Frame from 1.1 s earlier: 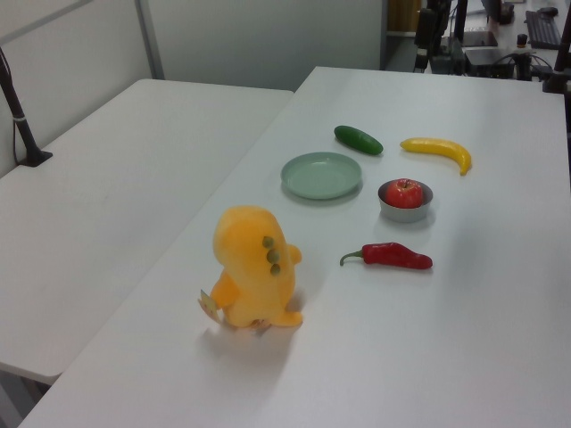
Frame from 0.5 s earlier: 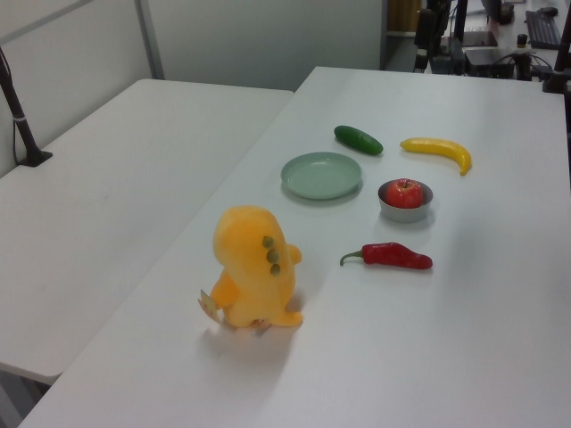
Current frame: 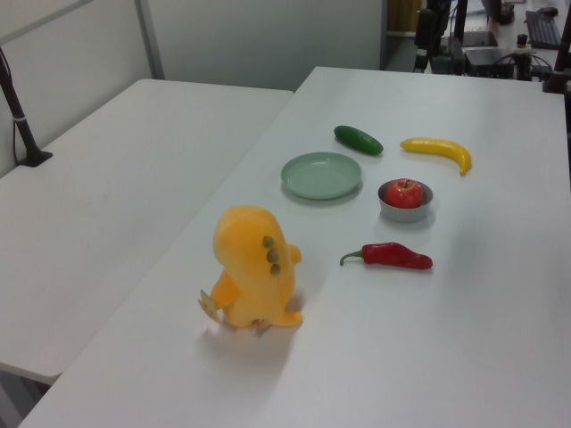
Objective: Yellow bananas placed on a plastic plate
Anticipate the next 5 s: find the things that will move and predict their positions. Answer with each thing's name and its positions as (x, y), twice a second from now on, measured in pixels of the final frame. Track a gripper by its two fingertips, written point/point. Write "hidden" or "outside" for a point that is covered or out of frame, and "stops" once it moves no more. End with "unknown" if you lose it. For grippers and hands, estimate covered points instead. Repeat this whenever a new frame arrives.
yellow banana: (441, 150) (441, 150) (441, 150) (441, 150) (441, 150) (441, 150) (441, 150) (440, 149) (431, 130) (395, 115) (352, 126)
gripper: (431, 56)/(420, 68) (426, 65)/(413, 76) (420, 68)/(405, 82) (424, 95)/(410, 110) (438, 116)/(423, 131) (442, 130)/(429, 146) (444, 140)/(436, 156) (442, 150)/(440, 155) (438, 130)/(435, 136) (403, 108)/(398, 112) (345, 123)/(339, 127)

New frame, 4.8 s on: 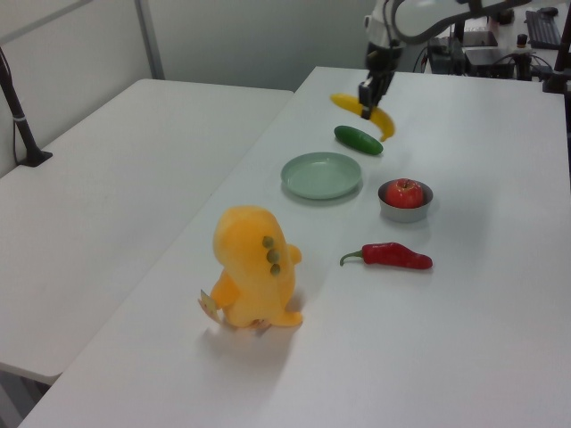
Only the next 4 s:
yellow banana: (367, 112) (336, 140) (318, 160) (317, 167) (317, 174) stops
gripper: (372, 114)/(367, 118) (328, 140)/(322, 144) (322, 160)/(315, 164) (323, 163)/(315, 168) (328, 149)/(309, 161) (345, 99)/(325, 110) (418, 53)/(399, 66) (444, 53)/(430, 68) (419, 56)/(409, 71)

